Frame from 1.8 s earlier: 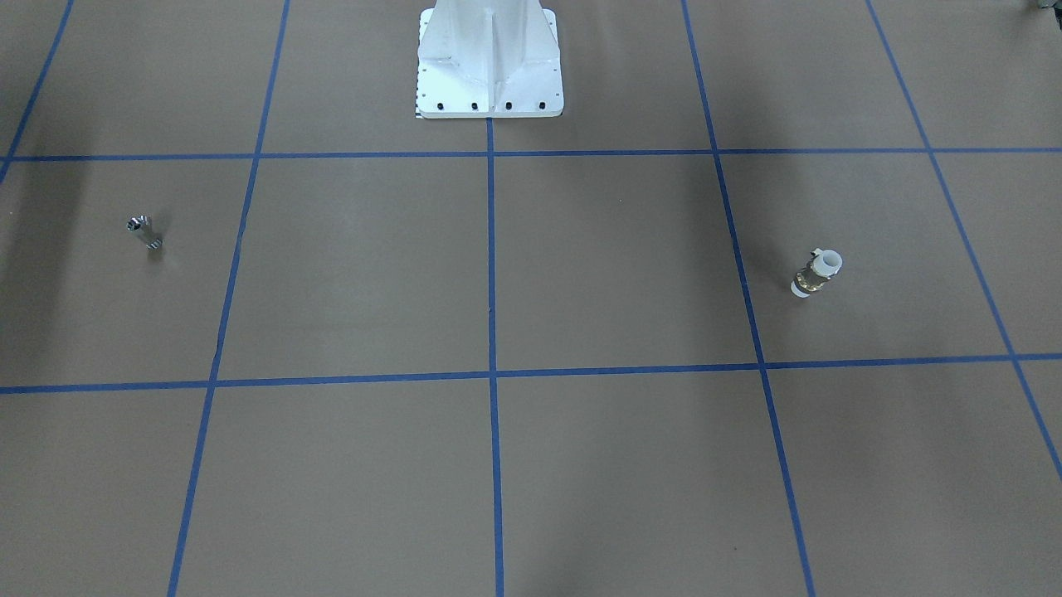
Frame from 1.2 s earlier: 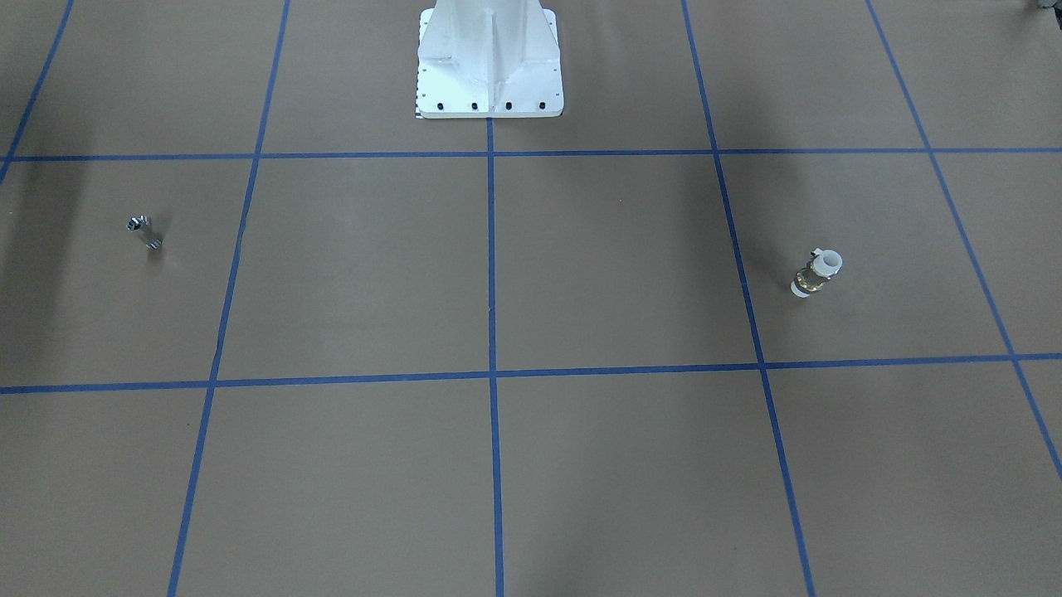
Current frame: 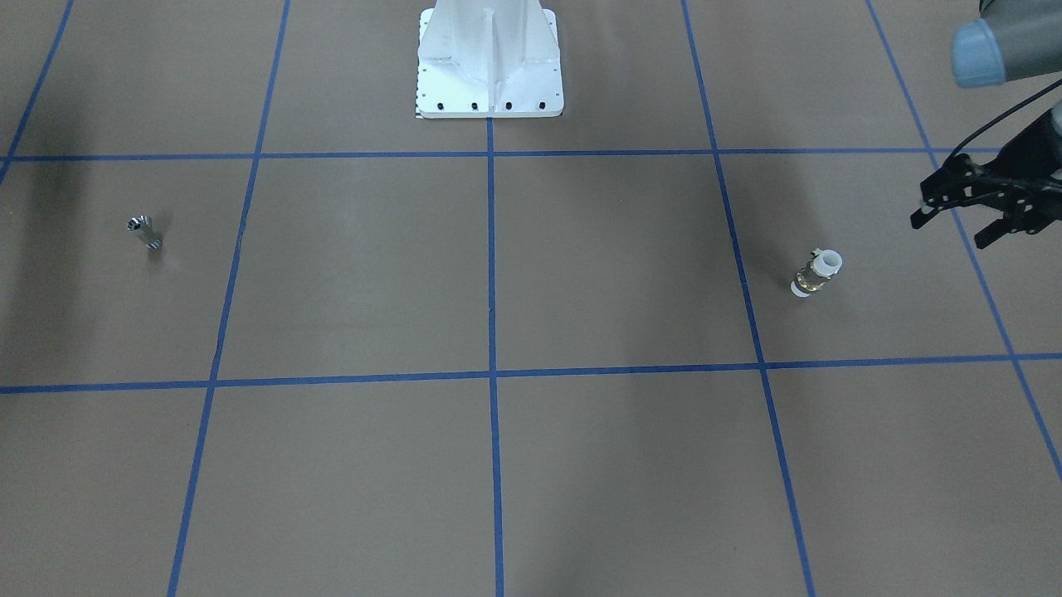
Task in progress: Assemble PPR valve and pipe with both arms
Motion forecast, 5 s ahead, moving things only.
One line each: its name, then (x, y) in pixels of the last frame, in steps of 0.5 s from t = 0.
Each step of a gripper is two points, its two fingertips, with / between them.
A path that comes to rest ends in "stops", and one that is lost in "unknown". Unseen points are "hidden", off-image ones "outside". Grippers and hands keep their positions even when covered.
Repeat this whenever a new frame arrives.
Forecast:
white and brass PPR valve: (816, 272) (816, 272) (816, 272) (812, 269) (807, 266) (801, 263) (720, 258) (611, 252) (526, 250) (511, 260) (496, 270)
robot's left gripper: (978, 244)/(917, 225) (885, 259)/(826, 245) (851, 263)/(794, 250) (847, 273)/(790, 262) (830, 276)/(799, 270) (823, 267)/(796, 262) (733, 243)/(704, 240) (596, 229)/(567, 228) (531, 250)/(503, 250) (511, 266)/(484, 267) (509, 268)/(481, 268)

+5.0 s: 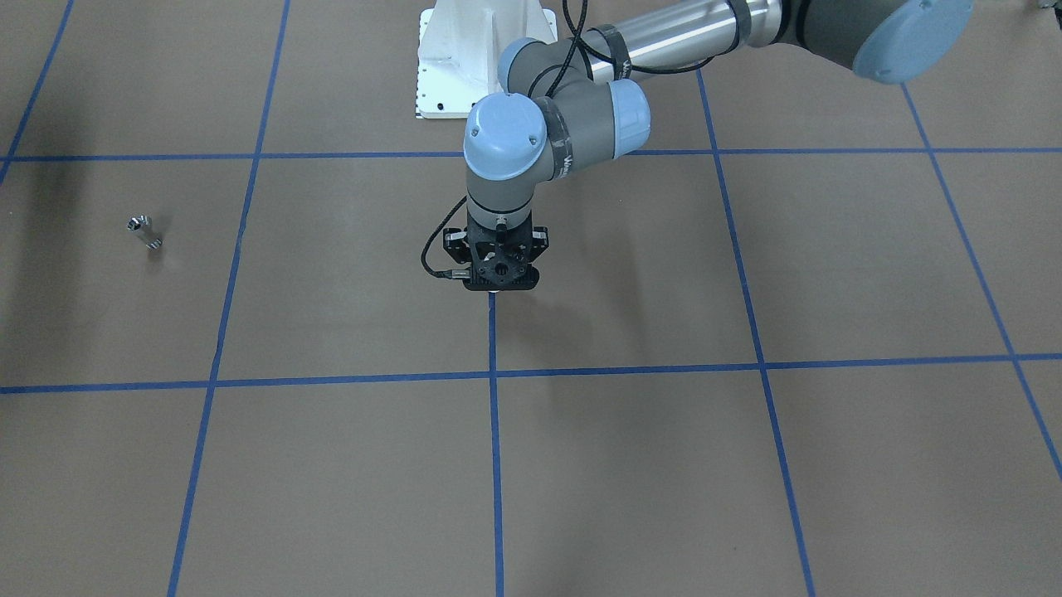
robot's left gripper: (509, 268)/(481, 268) (522, 265)/(466, 265) (543, 255)/(482, 253) (656, 222)/(594, 213) (723, 214)/(660, 200) stops
robot's right gripper: outside outside outside outside (58, 237)/outside (108, 236)/(42, 243) (138, 235)/(77, 239) (162, 232)/(101, 235) (161, 230)/(113, 232) (160, 229)/(127, 231) (157, 228)/(128, 230)

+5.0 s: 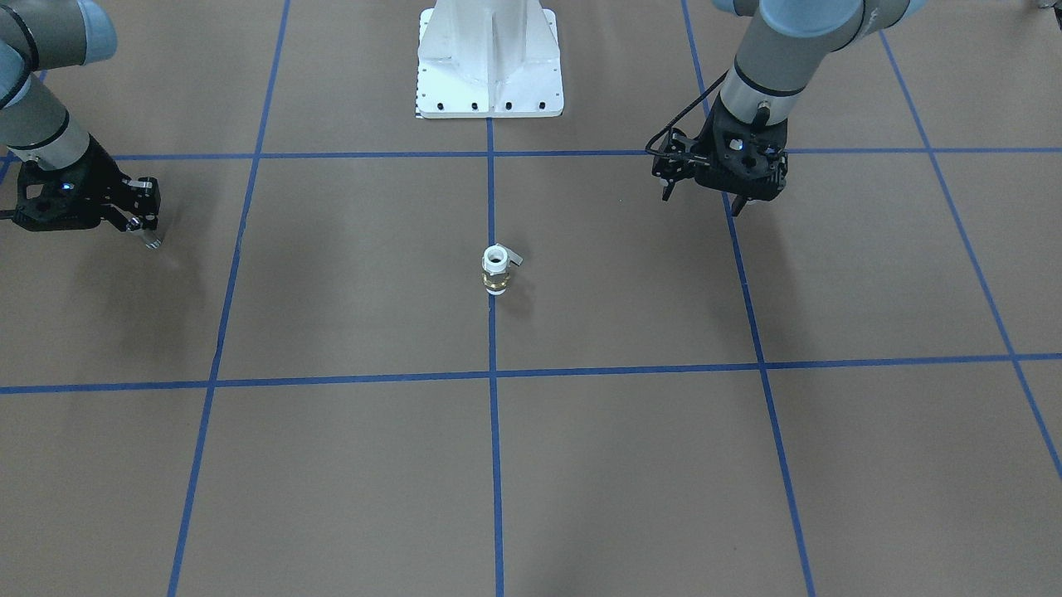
small chrome pipe fitting: (144, 232) (146, 235) (194, 246) (258, 248) (350, 220) (417, 227) (485, 234) (506, 240) (500, 244) stops
robot's left gripper: (730, 213)/(668, 198) (733, 213)/(671, 198) (798, 222)/(732, 206) (939, 235)/(864, 212) outside/(1032, 225) outside stops
robot's right gripper: (158, 228)/(128, 230) (153, 231)/(136, 232) (186, 251)/(168, 252) (270, 241)/(251, 240) (364, 209)/(345, 207) (445, 203)/(427, 200) (509, 223)/(491, 218) (518, 240)/(500, 234) (510, 242)/(492, 235) stops

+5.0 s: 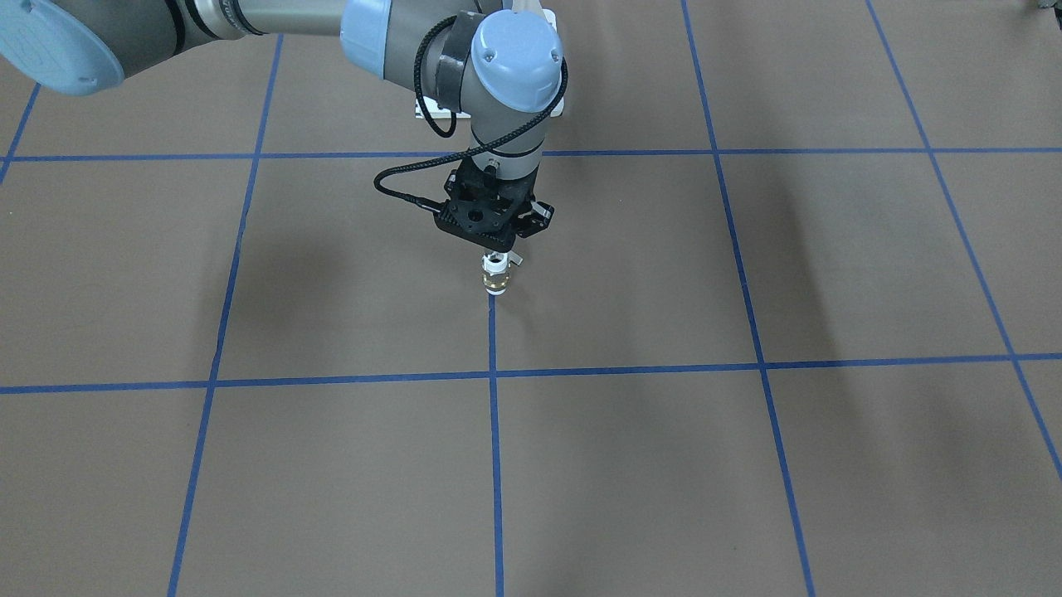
robot's right gripper: (505, 240)/(488, 234) (507, 239)/(490, 233) (506, 240)/(489, 234) (508, 238)/(490, 232) (505, 242)/(488, 235) (503, 242)/(486, 237) (511, 246)/(482, 237) (518, 248)/(475, 234) (505, 263)/(438, 245) (325, 306)/(245, 298) (124, 312)/(32, 316)

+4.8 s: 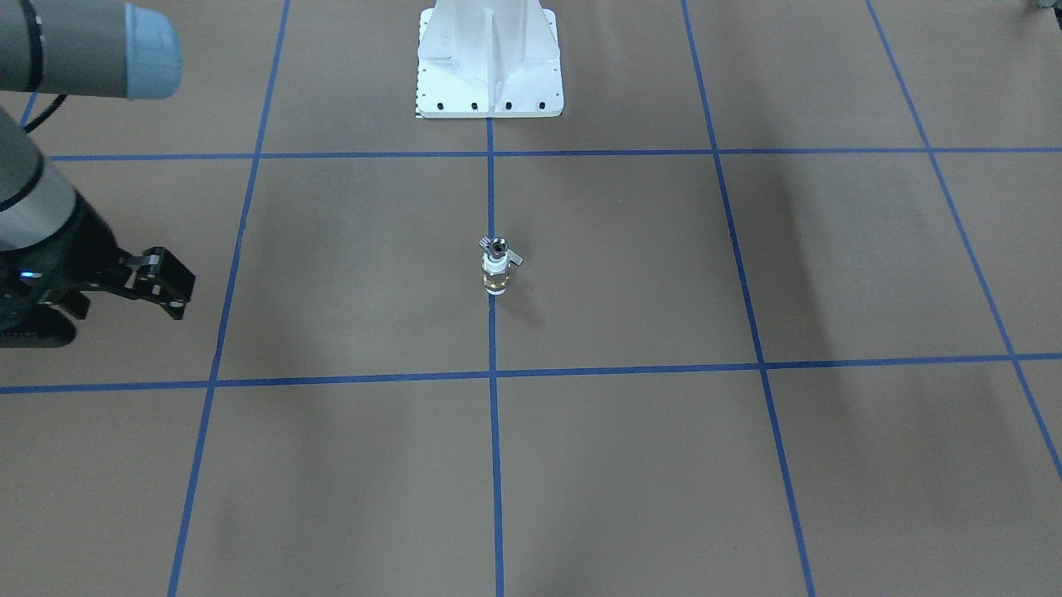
robot's right gripper: (181, 313)/(92, 312) outside outside outside outside stops

